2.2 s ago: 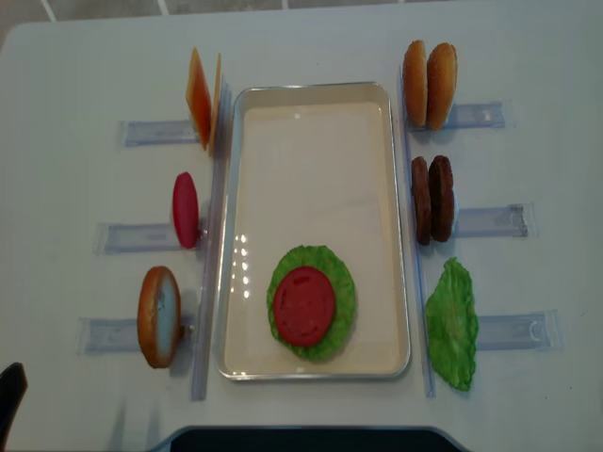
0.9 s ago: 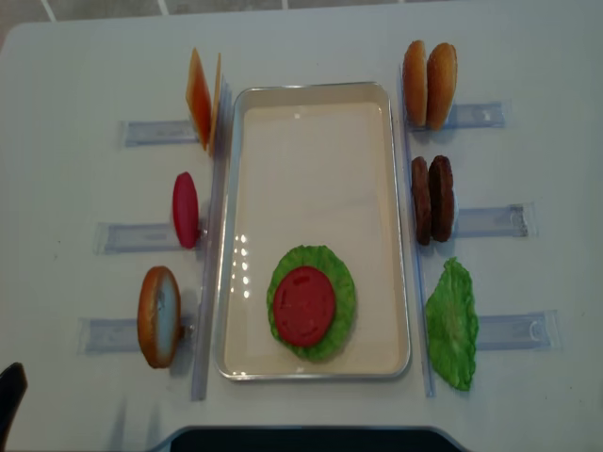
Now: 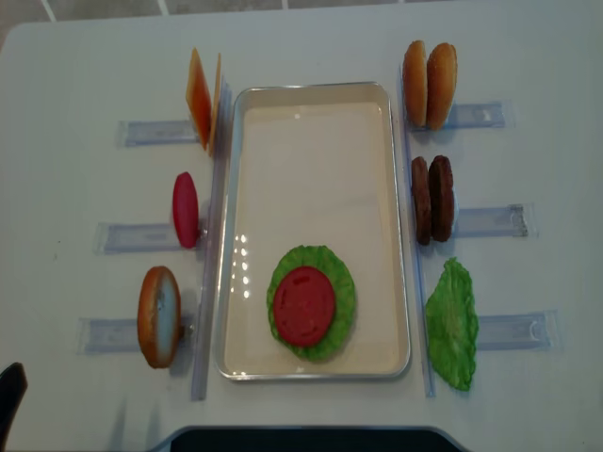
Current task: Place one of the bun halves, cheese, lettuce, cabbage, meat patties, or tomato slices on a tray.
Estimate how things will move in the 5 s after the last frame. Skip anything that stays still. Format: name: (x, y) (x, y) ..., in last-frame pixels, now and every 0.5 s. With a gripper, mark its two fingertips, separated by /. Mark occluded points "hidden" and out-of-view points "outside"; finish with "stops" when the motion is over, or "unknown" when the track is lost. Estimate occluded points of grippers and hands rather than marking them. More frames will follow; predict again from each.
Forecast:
left gripper: (19, 364)/(0, 369) (15, 364)/(0, 368) (8, 363)/(0, 364) (3, 362)/(0, 363) stops

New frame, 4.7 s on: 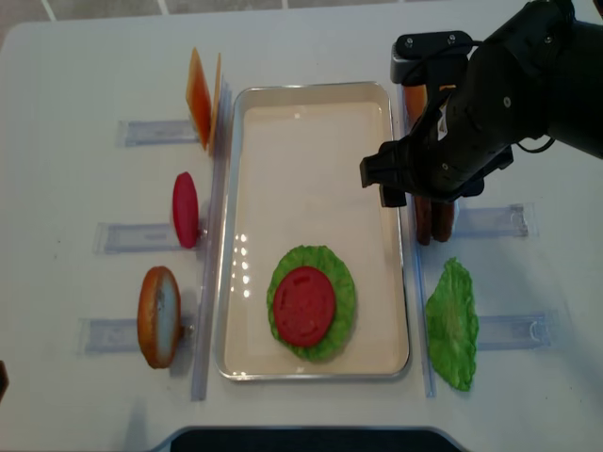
brown meat patty: (421, 201) (421, 201) (423, 201) (425, 201) (409, 195) (390, 187) (348, 219) (299, 262) (274, 284) (282, 283) (286, 283)
right gripper: (396, 193)/(437, 191) (398, 193)/(437, 191) (407, 194)/(434, 193) (416, 195)/(431, 195) (404, 190)/(416, 192) (387, 183)/(397, 188) (346, 217)/(355, 219) (299, 261)/(305, 259) (274, 285)/(280, 281) (282, 283)/(287, 279) (287, 283)/(292, 279)

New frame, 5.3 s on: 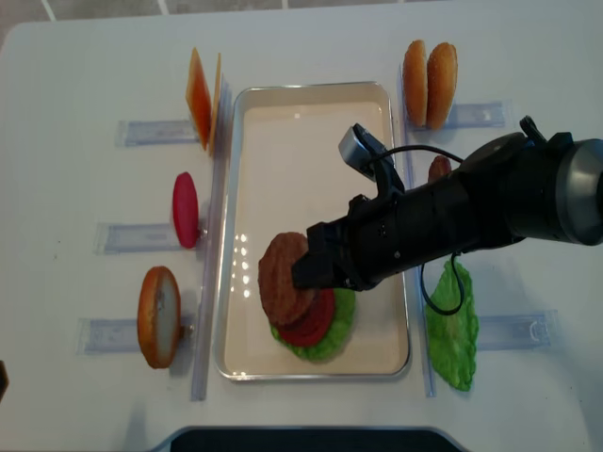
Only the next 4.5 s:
brown meat patty: (287, 279) (292, 286) (296, 293) (300, 300) stops
right gripper: (288, 280)/(294, 276) (302, 277)/(303, 271) (315, 273)/(312, 266) (328, 270)/(321, 261) (418, 214)/(407, 204) outside outside outside outside outside

